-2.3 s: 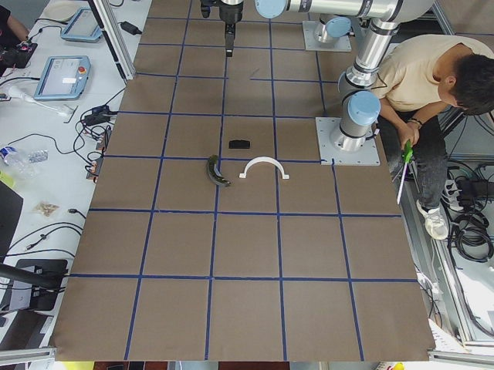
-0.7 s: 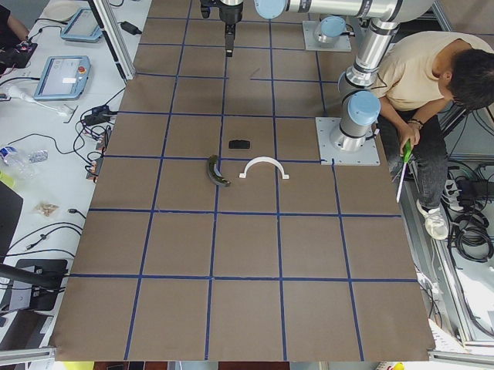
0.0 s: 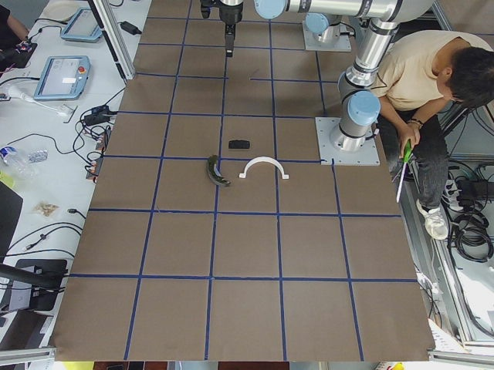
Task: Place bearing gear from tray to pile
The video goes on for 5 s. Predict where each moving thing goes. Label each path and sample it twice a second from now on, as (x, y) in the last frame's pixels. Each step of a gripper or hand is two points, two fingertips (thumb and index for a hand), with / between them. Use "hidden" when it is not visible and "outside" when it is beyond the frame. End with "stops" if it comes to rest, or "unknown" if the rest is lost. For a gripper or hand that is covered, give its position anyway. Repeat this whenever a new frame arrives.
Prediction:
robot's right gripper: outside outside outside outside outside outside outside outside outside outside (221, 12)/(222, 10)

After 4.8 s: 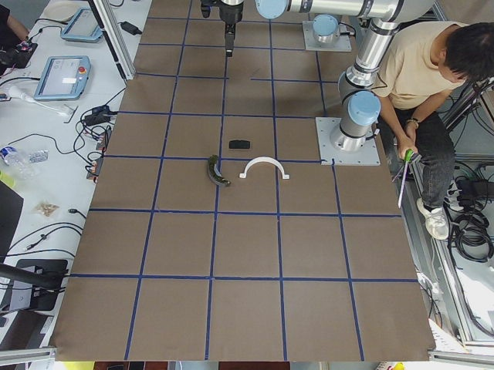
hand on the left: (415, 151)/(405, 159) (415, 144)/(406, 153) (415, 137)/(408, 147) (412, 135)/(405, 145) (408, 137)/(400, 146) (405, 139)/(397, 147) (407, 138)/(399, 146) (407, 138)/(399, 146) (407, 135)/(400, 144) (407, 132)/(401, 142) (407, 130)/(401, 141)
hand on the right: (408, 139)/(411, 146) (411, 135)/(413, 143) (415, 131)/(416, 139) (419, 124)/(419, 132) (424, 113)/(423, 119) (426, 107)/(424, 112) (422, 110)/(422, 116) stops
robot's left gripper: (229, 57)/(230, 41) (229, 58)/(230, 41) (229, 58)/(230, 41) (229, 58)/(230, 41) (229, 58)/(230, 41) (229, 57)/(230, 41) (229, 62)/(230, 46) (230, 68)/(232, 54) (231, 81)/(233, 68) (237, 82)/(239, 70) (237, 85)/(239, 73)
robot's right gripper: (219, 3)/(220, 1) (224, 32)/(225, 30) (233, 68)/(234, 65) (239, 80)/(240, 77) (234, 76)/(236, 70) (223, 54)/(224, 44) (224, 26)/(224, 16) (231, 1)/outside outside outside outside

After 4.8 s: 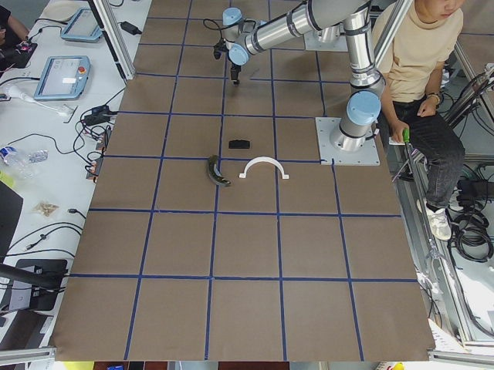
small black bearing gear: (238, 81) (238, 81) (238, 81) (236, 81) (227, 82) (219, 83) (216, 104) (219, 122) (223, 137) (227, 151) (232, 155)
robot's left gripper: (237, 84)/(239, 72) (237, 87)/(240, 76) (238, 87)/(240, 78) (238, 86)/(239, 79) (234, 81)/(235, 77) (221, 82)/(221, 78) (216, 105)/(216, 101) (223, 136)/(223, 131) (229, 153)/(229, 148) (229, 155)/(229, 151) (228, 157)/(229, 147)

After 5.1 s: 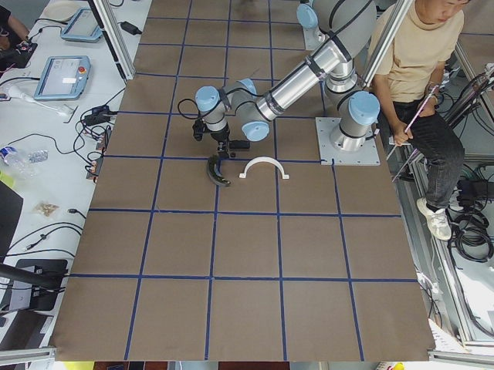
small black bearing gear: hidden hidden hidden hidden hidden hidden (243, 77) (242, 83) (242, 87) stops
hand on the left: (411, 136)/(402, 143) (410, 137)/(402, 144) (410, 139)/(402, 145) (410, 138)/(404, 146) (410, 138)/(406, 146) (412, 136)/(407, 144) (414, 134)/(409, 142) (415, 129)/(411, 135) (416, 124)/(411, 129) stops
hand on the right: (420, 109)/(421, 116) (419, 112)/(422, 115) (419, 114)/(424, 115) (417, 118)/(421, 121) (415, 123)/(417, 129) (417, 123)/(418, 131) (419, 122)/(418, 131) (418, 121)/(417, 131) (417, 119)/(416, 129) stops
robot's left gripper: (228, 158)/(229, 145) (223, 145)/(224, 128) (221, 96)/(222, 80) (234, 59)/(235, 43) (239, 52)/(241, 37) (239, 52)/(241, 36) (238, 52)/(241, 37) (238, 53)/(240, 37) (232, 54)/(234, 39) (227, 63)/(228, 48) (234, 70)/(235, 57)
robot's right gripper: outside outside outside outside (234, 25)/(232, 22) (243, 54)/(243, 51) (244, 78)/(244, 76) (244, 85)/(244, 83) (240, 81)/(239, 73) (238, 56)/(235, 46) (236, 24)/(232, 14)

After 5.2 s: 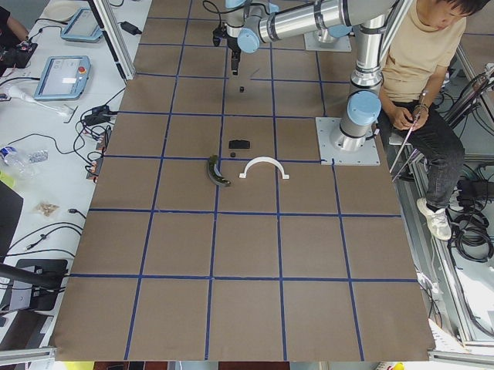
small black bearing gear: (242, 89) (242, 89) (242, 89) (242, 89) (241, 88) (241, 88) (236, 96) (229, 106) (234, 126) (242, 148) (243, 152)
robot's left gripper: (236, 75)/(238, 62) (243, 91)/(245, 79) (241, 94)/(244, 82) (239, 94)/(241, 83) (239, 92)/(240, 87) (239, 91)/(240, 87) (231, 89)/(232, 85) (226, 109)/(226, 105) (233, 136)/(233, 132) (243, 154)/(242, 150) (243, 155)/(243, 151)
robot's right gripper: (235, 11)/(231, 2) outside outside stops

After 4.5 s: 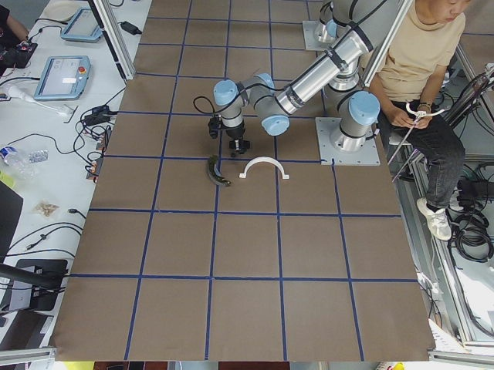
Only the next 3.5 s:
robot's left gripper: (243, 154)/(243, 150) (243, 155)/(243, 151) (243, 155)/(243, 149) (241, 153)/(241, 136) (235, 105)/(236, 87) (238, 62)/(239, 46) (236, 54)/(238, 38) (231, 56)/(235, 41)

